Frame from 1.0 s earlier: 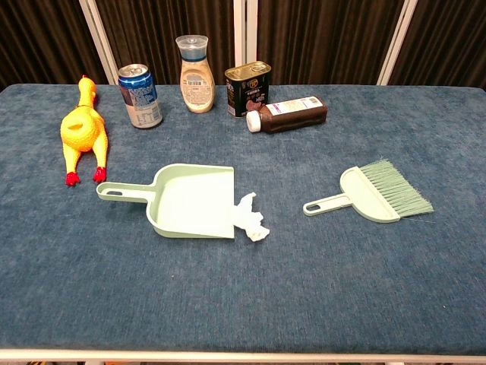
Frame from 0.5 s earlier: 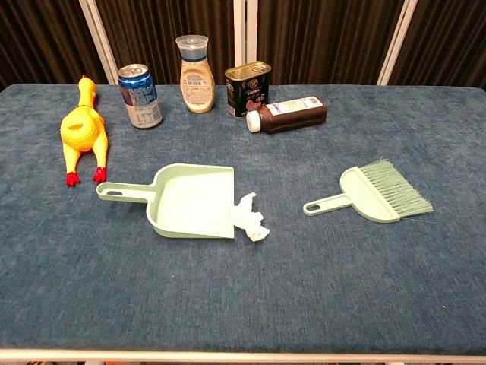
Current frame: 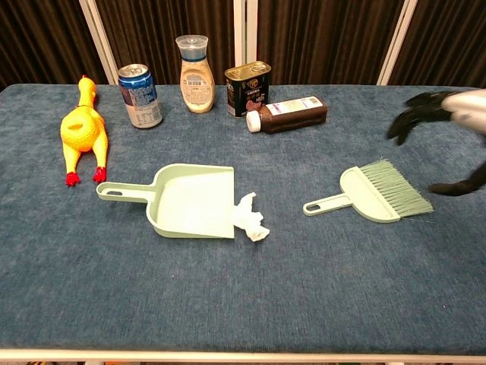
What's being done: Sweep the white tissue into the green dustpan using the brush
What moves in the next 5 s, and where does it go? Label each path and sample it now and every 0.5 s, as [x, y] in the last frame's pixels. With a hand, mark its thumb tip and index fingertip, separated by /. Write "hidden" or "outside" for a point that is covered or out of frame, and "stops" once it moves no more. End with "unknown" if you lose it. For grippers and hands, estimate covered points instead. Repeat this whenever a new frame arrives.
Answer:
green hand brush: [374, 194] [374, 194] [374, 194] [375, 195] [377, 185] [408, 118] [422, 107] [429, 112] [431, 117] [405, 141] [340, 174]
green dustpan: [180, 201] [180, 201] [180, 201] [180, 201] [180, 201] [180, 201] [180, 201] [180, 201] [178, 198] [167, 203] [171, 214]
left robot hand: outside outside outside outside outside [44, 182]/[64, 148] [97, 202]/[111, 173] [121, 205]/[126, 181] [125, 201]/[127, 182] [111, 204]/[115, 184] [112, 212]/[119, 191]
right robot hand: [429, 188]/[398, 144] [350, 209]/[320, 185] [342, 215]/[319, 195] [336, 214]/[323, 202] [339, 198]/[327, 184] [370, 117]/[366, 100] [385, 103]/[380, 85] [391, 108]/[387, 91] [393, 114]/[389, 98] [374, 125]/[371, 111] [312, 148]/[310, 134]

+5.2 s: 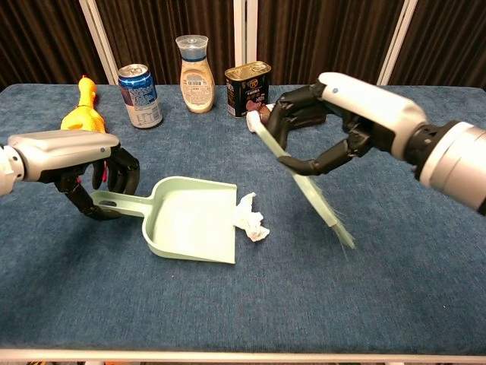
green hand brush: [308, 188] [268, 195] [222, 198] [187, 189] [253, 160] [248, 182] [235, 171] [332, 159] [366, 184] [358, 191] [358, 191]
green dustpan: [178, 218] [178, 217] [182, 219] [203, 221] [185, 205] [202, 209] [200, 205] [178, 200] [178, 201] stops
crumpled white tissue: [250, 218] [250, 218] [226, 220] [191, 218] [178, 201] [196, 204] [194, 200] [172, 194] [174, 196] stops
left robot hand: [118, 215]/[128, 195] [118, 216]/[128, 195] [124, 219]/[131, 198] [145, 218]/[151, 198] [129, 204]/[134, 185] [146, 207]/[151, 188] [145, 203]/[150, 184] [122, 199]/[127, 181] [112, 184]/[119, 167] [96, 163]/[108, 148] outside
right robot hand: [279, 159]/[278, 145] [238, 170]/[238, 157] [194, 173]/[196, 158] [157, 161]/[161, 147] [227, 133]/[229, 118] [218, 157]/[221, 144] [204, 149]/[206, 135] [300, 154]/[293, 139] [356, 175]/[338, 153] [380, 151]/[356, 117] outside

